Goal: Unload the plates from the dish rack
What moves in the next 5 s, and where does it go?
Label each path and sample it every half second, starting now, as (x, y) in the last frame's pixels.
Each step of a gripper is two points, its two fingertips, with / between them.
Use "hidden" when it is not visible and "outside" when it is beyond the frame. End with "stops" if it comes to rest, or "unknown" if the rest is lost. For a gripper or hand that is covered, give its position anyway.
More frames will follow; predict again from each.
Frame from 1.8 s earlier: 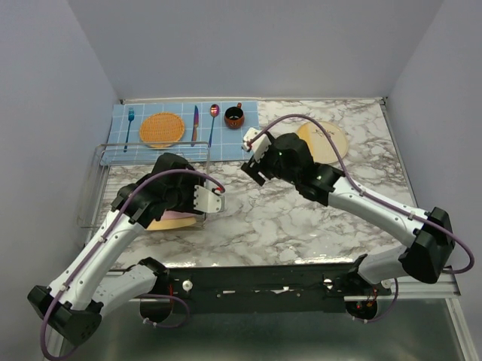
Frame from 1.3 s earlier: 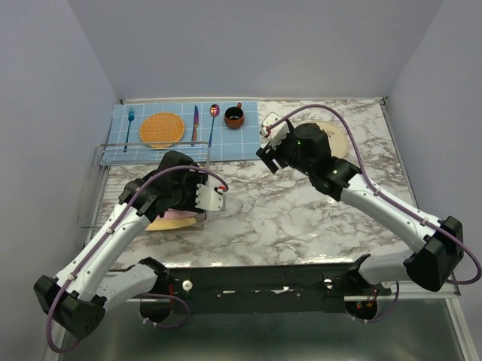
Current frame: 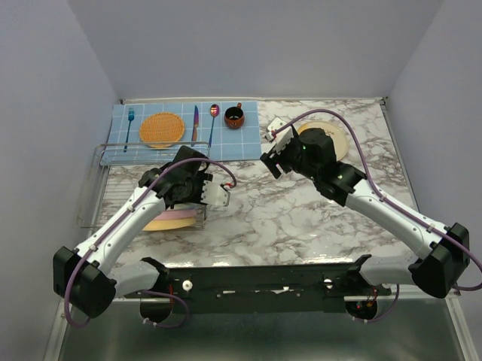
red and teal floral plate: hidden (160, 182) (157, 184) (156, 184) (156, 188) (155, 190) (153, 190) (152, 191) stops
wire dish rack: (146, 186) (141, 188) (137, 191) (136, 194) stops
yellow plate: (163, 223) (157, 226) (152, 230) (151, 233) stops
pink plate: (164, 215) (157, 217) (153, 221) (152, 224) stops
blue plate: (165, 209) (158, 211) (154, 215) (153, 218) (152, 221) (151, 222) (151, 222) hidden hidden (151, 222) (152, 219)
robot's left gripper: (189, 179)/(187, 191) (184, 183)/(184, 183) (181, 183)/(181, 183) (183, 178)/(183, 178) (181, 180)/(181, 180) (180, 189)/(180, 189) (178, 194)/(177, 197) (175, 194)/(173, 197) (171, 193)/(169, 198) (169, 191)/(167, 197) (170, 189)/(167, 195)
robot's right gripper: (264, 158)/(279, 140) (264, 159)/(280, 141) (264, 160)/(280, 142) (263, 162)/(278, 144) (261, 164)/(276, 146) (261, 163)/(276, 145) (260, 164)/(275, 146) stops

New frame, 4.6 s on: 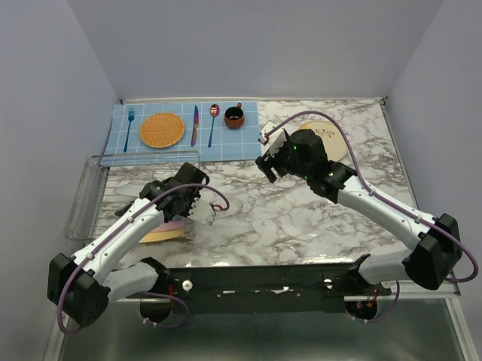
red and teal floral plate: (149, 191) (150, 188) (150, 186) (151, 187) (148, 188) (148, 184) (148, 182) (146, 180) (145, 178) (147, 171) (149, 161)
robot's left gripper: (169, 191)/(167, 197) (170, 189)/(167, 195) (169, 189)/(166, 194) (163, 186)/(161, 191) (158, 181)/(157, 185) (160, 176)/(160, 176) (159, 174)/(159, 174) (156, 176)/(156, 176) (155, 173)/(155, 173) (155, 165)/(155, 165) (155, 155)/(155, 155)

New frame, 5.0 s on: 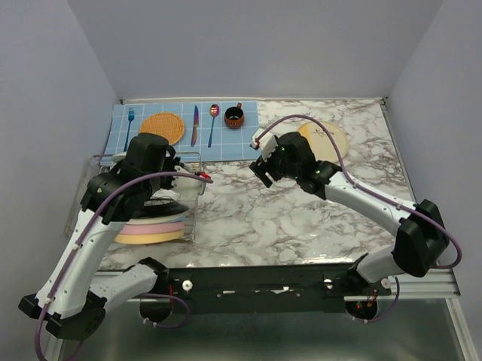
red and teal floral plate: (149, 161) (185, 163) (213, 164) (218, 154) (215, 160) (215, 160) (215, 165) (226, 172) (258, 171) (307, 168) (334, 186)
robot's left gripper: (155, 155)/(155, 155) (177, 150)/(177, 150) (200, 145)/(200, 145) (205, 132)/(205, 132) (205, 141)/(205, 141) (204, 142)/(204, 142) (206, 141)/(206, 141) (202, 123)/(205, 136) (189, 110)/(200, 143) (193, 120)/(202, 151) (195, 125)/(202, 156)
robot's right gripper: (256, 173)/(269, 156) (251, 147)/(266, 129) (247, 151)/(260, 129) (247, 166)/(257, 143) (240, 163)/(249, 141) (236, 159)/(240, 150) (239, 157)/(240, 156) (245, 162)/(246, 161) (276, 161)/(277, 160) (325, 175)/(326, 174) (353, 193)/(354, 193)

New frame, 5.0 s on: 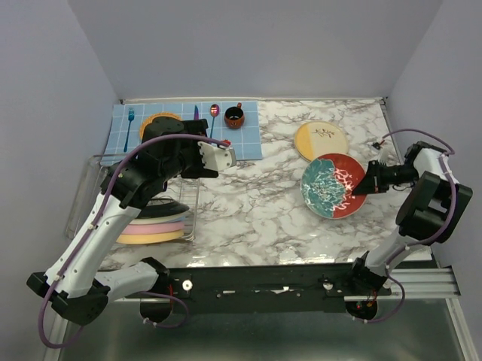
red and teal floral plate: (334, 186) (337, 196) (337, 201) stops
robot's left gripper: (195, 125)/(202, 156) (196, 129)/(203, 159) (197, 131)/(203, 161) (198, 133)/(203, 163) (198, 135)/(203, 165) (197, 138)/(201, 168) (196, 138)/(200, 168) (195, 141)/(199, 170) (192, 141)/(195, 170) (180, 162)/(177, 190) (172, 189)/(168, 218)
robot's right gripper: (352, 192)/(353, 192) (356, 201)/(356, 201) (357, 206)/(357, 206) (357, 205)/(358, 205) (358, 203)/(364, 205) (363, 204)/(370, 204) (362, 207)/(370, 207) (361, 208)/(370, 208) (367, 203)/(378, 203) (372, 197)/(384, 195) (371, 198)/(383, 196)

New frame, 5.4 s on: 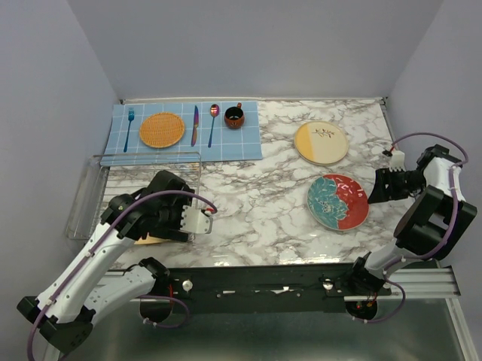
black-rimmed beige plate: hidden hidden hidden hidden (151, 208) (151, 206) (149, 203) (142, 200) (143, 197) (149, 184) (160, 168)
yellow plate: (149, 237) (149, 237) (149, 237) (149, 237) (149, 237) (149, 238) (149, 238) (149, 238) (150, 237) (151, 232) (151, 227)
pink plate: hidden hidden hidden hidden (151, 228) (151, 229) (151, 229) (151, 229) (151, 228) (152, 223) (153, 218)
robot's left gripper: (172, 195)/(167, 224) (171, 191)/(167, 220) (174, 190)/(170, 218) (175, 187)/(172, 212) (171, 193)/(167, 210) (169, 202)/(169, 203) (169, 200)/(169, 200) (160, 195)/(160, 195) (163, 195)/(163, 195) (166, 179)/(166, 179) (167, 156)/(167, 156)
robot's right gripper: (368, 201)/(380, 200) (367, 203)/(379, 201) (366, 204)/(378, 202) (364, 207)/(375, 206) (364, 208)/(375, 206) (363, 209)/(374, 207) (363, 209)/(374, 207) (363, 209)/(374, 207) (363, 209)/(374, 207) (362, 210)/(373, 209) (360, 205)/(370, 204)

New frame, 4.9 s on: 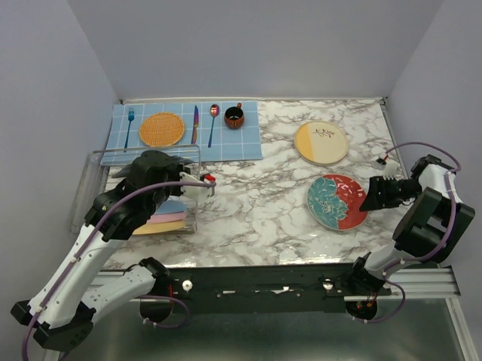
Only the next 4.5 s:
black-rimmed beige plate: (153, 167) (188, 173) (224, 180) (238, 178) (241, 175) (240, 173) (241, 174) (248, 179) (286, 175) (332, 177)
robot's left gripper: (166, 161)/(166, 161) (189, 151)/(189, 151) (228, 162)/(228, 162) (243, 157)/(243, 157) (246, 155)/(246, 155) (244, 154)/(244, 154) (244, 152)/(244, 152) (244, 131)/(246, 150) (225, 138)/(227, 158) (217, 148)/(219, 168)
robot's right gripper: (360, 208)/(371, 207) (344, 183)/(357, 173) (316, 174)/(326, 154) (290, 186)/(296, 162) (272, 178)/(275, 160) (264, 173)/(265, 165) (266, 165)/(266, 165) (270, 171)/(270, 171) (308, 171)/(308, 170) (357, 181)/(358, 181)

